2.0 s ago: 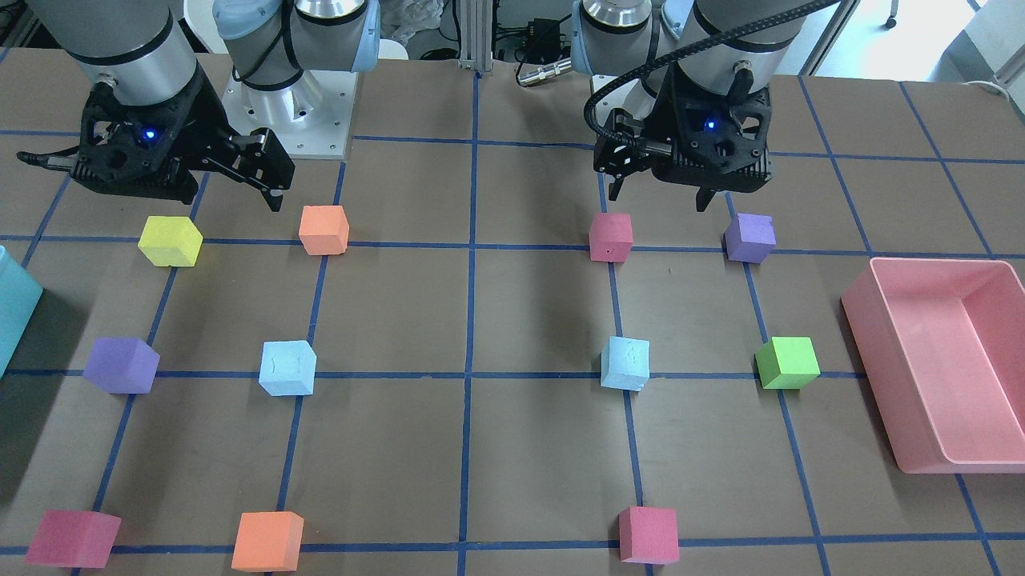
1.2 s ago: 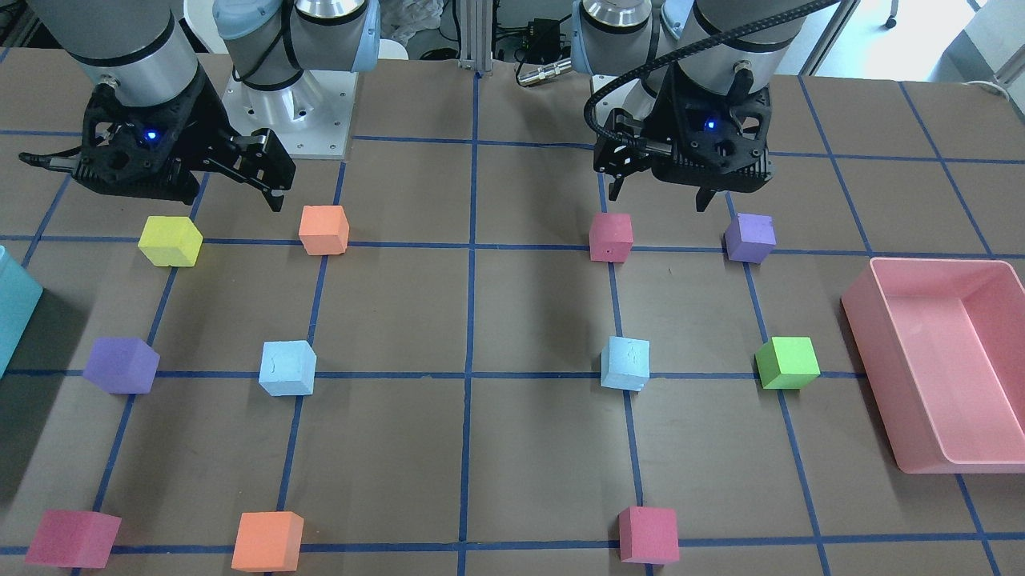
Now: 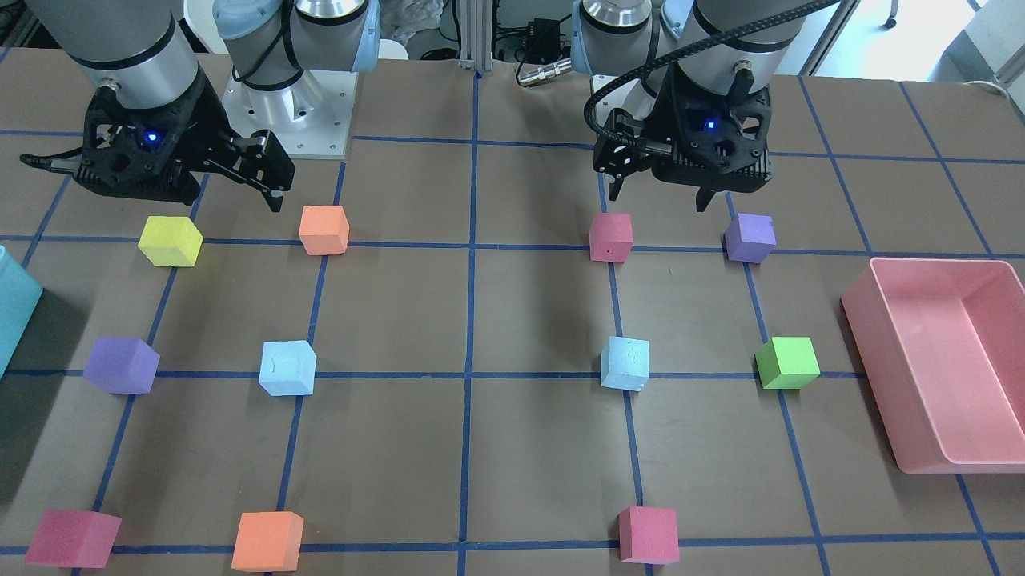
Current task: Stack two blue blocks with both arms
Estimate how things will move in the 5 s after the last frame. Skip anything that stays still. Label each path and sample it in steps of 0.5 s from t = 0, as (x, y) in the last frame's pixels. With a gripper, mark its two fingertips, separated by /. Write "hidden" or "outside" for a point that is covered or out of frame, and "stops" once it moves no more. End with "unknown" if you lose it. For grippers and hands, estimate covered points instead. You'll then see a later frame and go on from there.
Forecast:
light blue block: (287, 368) (287, 368) (287, 368) (287, 368) (287, 368) (287, 368) (292, 372) (316, 391) (380, 414) (420, 416) (456, 416)
robot's left gripper: (694, 206)/(615, 196) (694, 206)/(615, 196) (695, 206)/(616, 196) (696, 206)/(616, 197) (696, 206)/(617, 196) (697, 205)/(617, 196) (696, 210)/(617, 201) (695, 257)/(621, 248) (671, 344)/(609, 336) (657, 366)/(601, 357) (646, 372)/(606, 365)
robot's right gripper: (277, 207)/(197, 200) (279, 216)/(200, 210) (287, 321)/(211, 320) (296, 369)/(228, 379) (306, 377)/(242, 387) (312, 373)/(252, 382) (305, 371)/(270, 375) (309, 388)/(274, 389) (397, 416)/(363, 413) (462, 423)/(429, 420) (477, 417)/(445, 413)

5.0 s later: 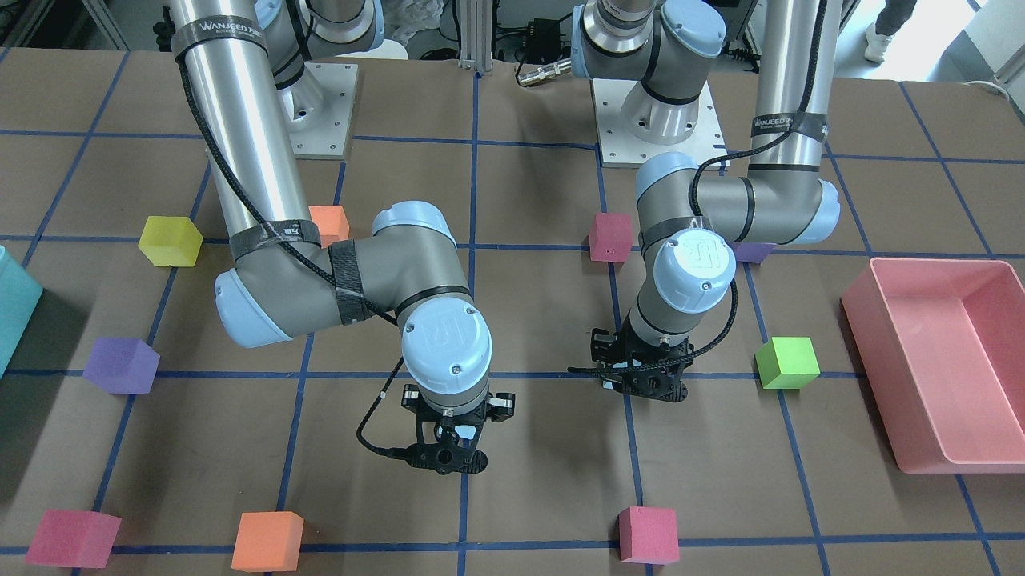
light blue block: (625, 363) (635, 368) hidden hidden hidden (458, 402) stops
robot's left gripper: (645, 372)/(607, 366) (659, 383)/(622, 378) (654, 372)/(615, 370) (618, 373)/(582, 371) (528, 397)/(490, 395) (465, 405)/(428, 402) (469, 395)/(433, 393) stops
robot's right gripper: (478, 416)/(446, 413) (479, 414)/(443, 410) (490, 413)/(428, 408) (429, 414)/(361, 407) (305, 339)/(228, 326) (294, 260)/(217, 248) (295, 243)/(217, 234) (283, 239)/(203, 231) stops

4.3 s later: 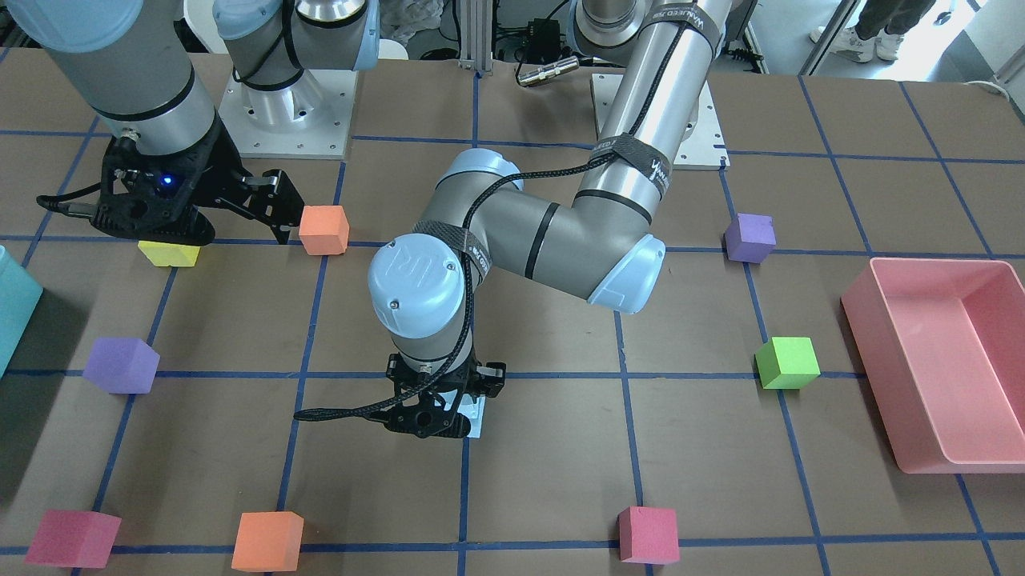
robot's left gripper: (473, 396)/(438, 393) (474, 398)/(438, 394) (478, 403)/(442, 400) (479, 405)/(444, 402) (480, 405)/(444, 402) (494, 402)/(431, 397) (494, 359)/(424, 356) (557, 256)/(480, 256) (688, 211)/(609, 223) (774, 236)/(689, 240) (760, 259)/(676, 263)

